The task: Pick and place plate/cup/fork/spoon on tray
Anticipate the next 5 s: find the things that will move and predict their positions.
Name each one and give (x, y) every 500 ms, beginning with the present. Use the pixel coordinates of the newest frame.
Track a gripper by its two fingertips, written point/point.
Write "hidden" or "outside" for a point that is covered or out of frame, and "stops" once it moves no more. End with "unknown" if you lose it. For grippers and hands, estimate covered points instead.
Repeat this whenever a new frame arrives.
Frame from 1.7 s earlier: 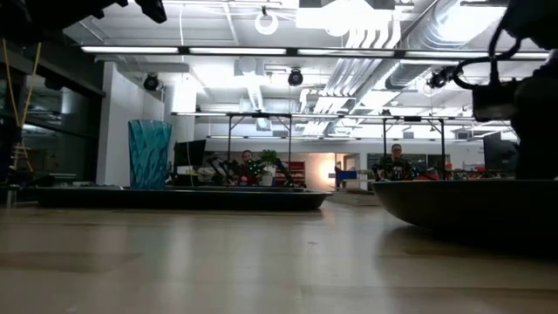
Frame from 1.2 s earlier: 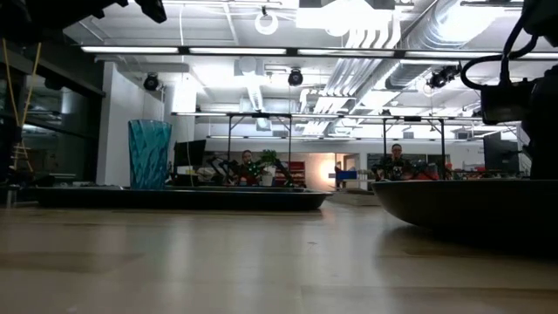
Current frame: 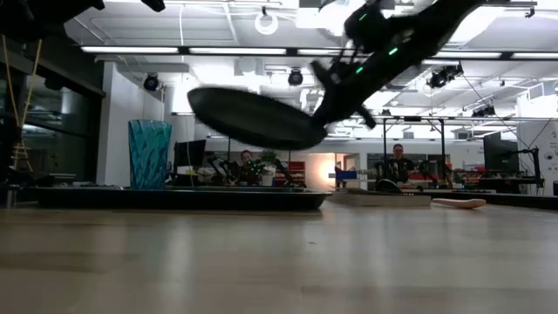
dark round plate: (256, 118) (233, 158) (223, 183) stops
pink plastic fork: (459, 203) (459, 203) (459, 203) (459, 203) (459, 203) (459, 203) (466, 197) (478, 187) (461, 162) (398, 165) (334, 176)
right gripper: (308, 125)/(314, 131) (287, 162)/(293, 167) (278, 181)/(284, 184) (282, 160)/(301, 166) (345, 158)/(359, 160) (412, 178)/(431, 178) (446, 186)/(463, 185) (458, 187)/(468, 186) (443, 164)/(449, 164) (384, 166)/(389, 165) (324, 177)/(329, 176)

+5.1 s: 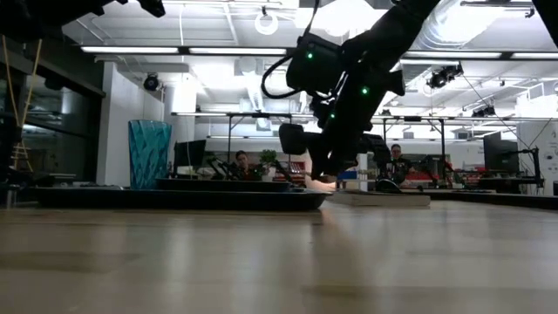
pink plastic fork: (321, 178) (317, 183) (313, 188) hidden hidden hidden hidden hidden hidden hidden hidden
right gripper: (312, 179)/(317, 178) (306, 184)/(314, 184) (301, 190)/(311, 191) (333, 168)/(345, 170) (404, 126)/(410, 127) outside outside outside outside outside (213, 105)/(216, 111)

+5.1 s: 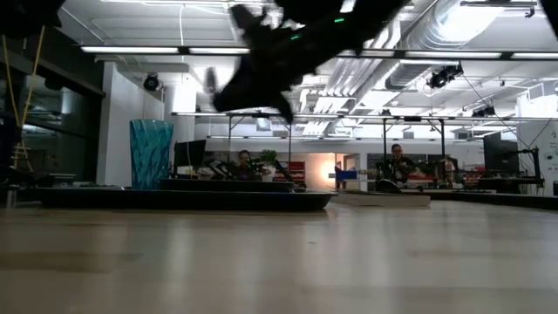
metal spoon: (218, 112) (186, 125) (185, 121) (172, 105) (119, 128) (137, 150) (143, 161) (148, 172) hidden hidden hidden
right gripper: (213, 105)/(216, 111) (177, 115)/(182, 122) (177, 111)/(182, 118) (166, 94)/(170, 100) (114, 117)/(119, 123) (138, 140)/(140, 145) (142, 153)/(146, 157) (146, 166)/(152, 170) (214, 129)/(219, 135) (282, 92)/(286, 100) (350, 56)/(353, 65)

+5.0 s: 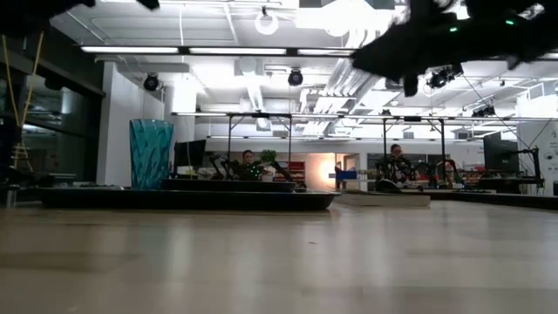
left gripper: outside (192, 5)/(189, 0) (185, 3)/(181, 0) (183, 2)/(179, 0) (180, 1)/(177, 0) (180, 1)/(177, 0) (167, 16)/(159, 5) (155, 41)/(143, 26) (148, 68)/(135, 54) (146, 74)/(134, 61) (148, 76)/(137, 64)
right gripper: (350, 56)/(353, 65) (357, 19)/(358, 31) (357, 27)/(359, 34) (356, 30)/(359, 37) (356, 32)/(359, 39) (356, 35)/(359, 43) (368, 33)/(370, 41) (377, 28)/(378, 37) (379, 23)/(378, 34) (379, 23)/(378, 34) (383, 17)/(382, 28)

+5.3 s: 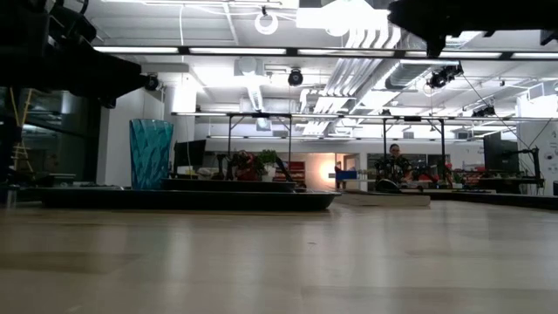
right gripper: (388, 6)/(388, 18) (430, 15)/(424, 26) (438, 53)/(432, 63) (433, 74)/(429, 82) stops

